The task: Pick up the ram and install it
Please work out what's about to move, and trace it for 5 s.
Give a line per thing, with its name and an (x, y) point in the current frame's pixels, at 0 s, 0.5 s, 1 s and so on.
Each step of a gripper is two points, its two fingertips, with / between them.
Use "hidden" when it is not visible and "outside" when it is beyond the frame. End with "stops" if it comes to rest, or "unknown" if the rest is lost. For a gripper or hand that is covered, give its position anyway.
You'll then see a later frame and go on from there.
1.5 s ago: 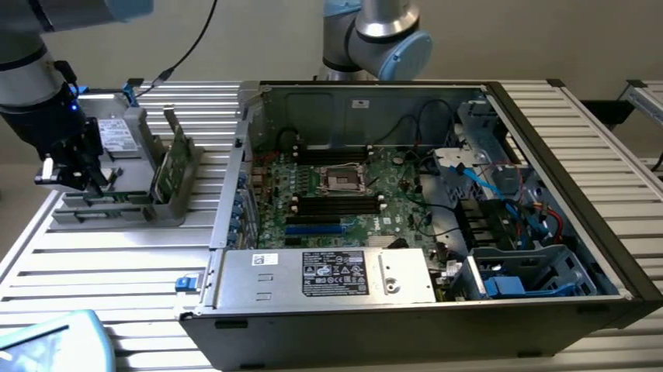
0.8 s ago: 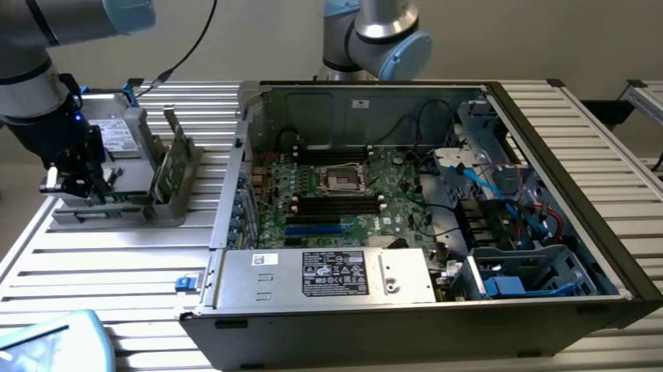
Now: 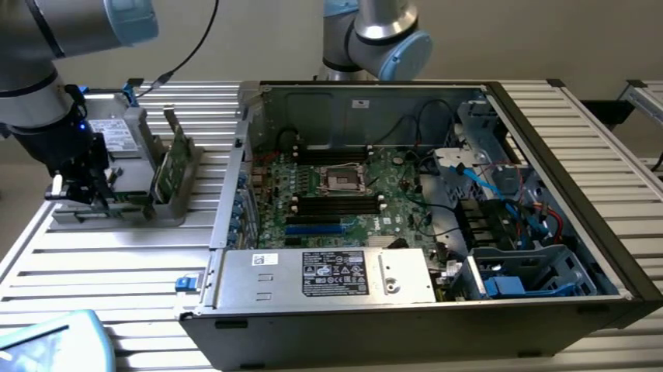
gripper: (104, 196)/(100, 207) (106, 199)/(102, 210) (108, 203)/(104, 213) (110, 205)/(105, 215) stops

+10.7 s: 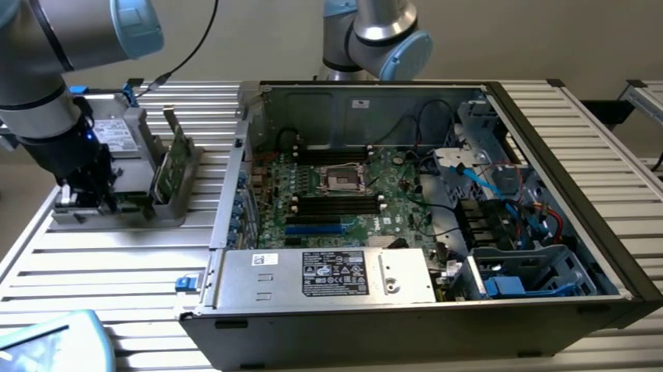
green RAM stick: (97, 212) (97, 210) (96, 209) (95, 209) (95, 208) (94, 207) (93, 206) (88, 201) (84, 196) (80, 190) (76, 183)
gripper: (107, 207)/(107, 209) (107, 206)/(106, 208) (106, 206)/(105, 207) (105, 205)/(104, 206) (104, 204)/(104, 205) (103, 202)/(103, 204) (102, 201)/(102, 203) (99, 197)/(99, 199) (96, 193)/(95, 194) (93, 188)/(92, 190) (89, 181)/(88, 183)

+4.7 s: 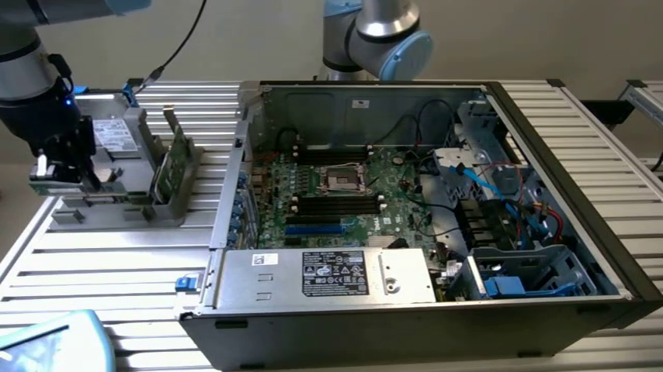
green RAM stick: (78, 188) (76, 180) (73, 172) (75, 163) (78, 154) (82, 144) (88, 135) (95, 126) (102, 116) (109, 107) (119, 98)
gripper: (91, 186)/(90, 188) (88, 178)/(87, 179) (86, 170)/(86, 171) (87, 159)/(86, 161) (91, 151)/(90, 153) (98, 142)/(97, 144) (104, 133)/(103, 135) (110, 124)/(110, 125) (118, 113)/(117, 114) (127, 103)/(126, 104) (140, 95)/(139, 97)

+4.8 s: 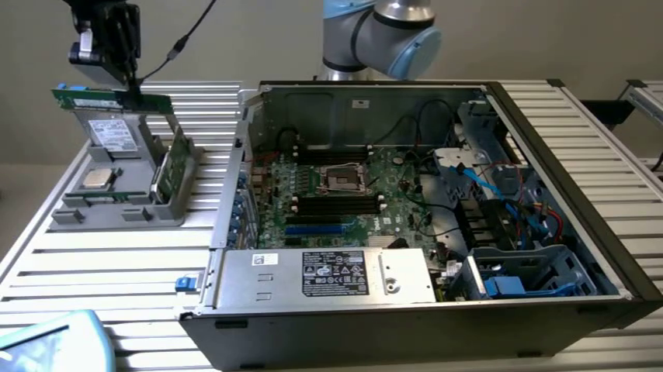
green RAM stick: (113, 101) (127, 94) (141, 89) (155, 85) (171, 83) (188, 82) (205, 80) (221, 79) (240, 79) (259, 79) (277, 78)
gripper: (134, 98)/(134, 100) (147, 91)/(147, 93) (160, 86)/(160, 88) (174, 84)/(174, 85) (189, 81)/(189, 83) (205, 78)/(205, 79) (222, 76)/(222, 78) (239, 76)/(239, 77) (257, 76)/(257, 77) (276, 76)/(276, 77) (295, 75)/(295, 77)

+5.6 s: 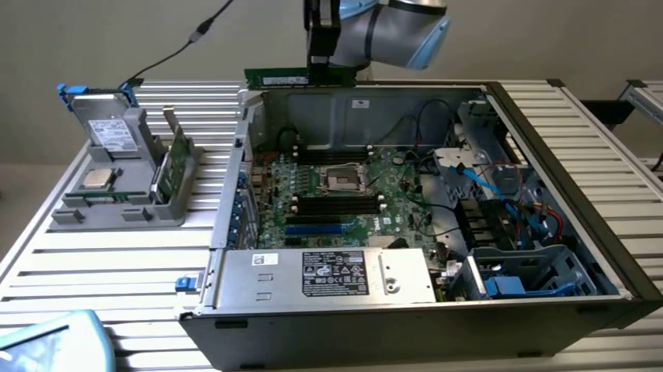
green RAM stick: (300, 77) (320, 77) (337, 77) (354, 77) (355, 81) (356, 84) (354, 85) (352, 86) (352, 89) stops
gripper: (318, 75)/(318, 77) (336, 75)/(336, 76) (355, 74)/(355, 76) (370, 74)/(370, 76) (372, 76)/(373, 78) (371, 81)/(371, 83) (368, 83)/(368, 85) (368, 83)/(368, 85) (368, 83)/(368, 85) (368, 84)/(368, 85) (366, 89)/(366, 90)

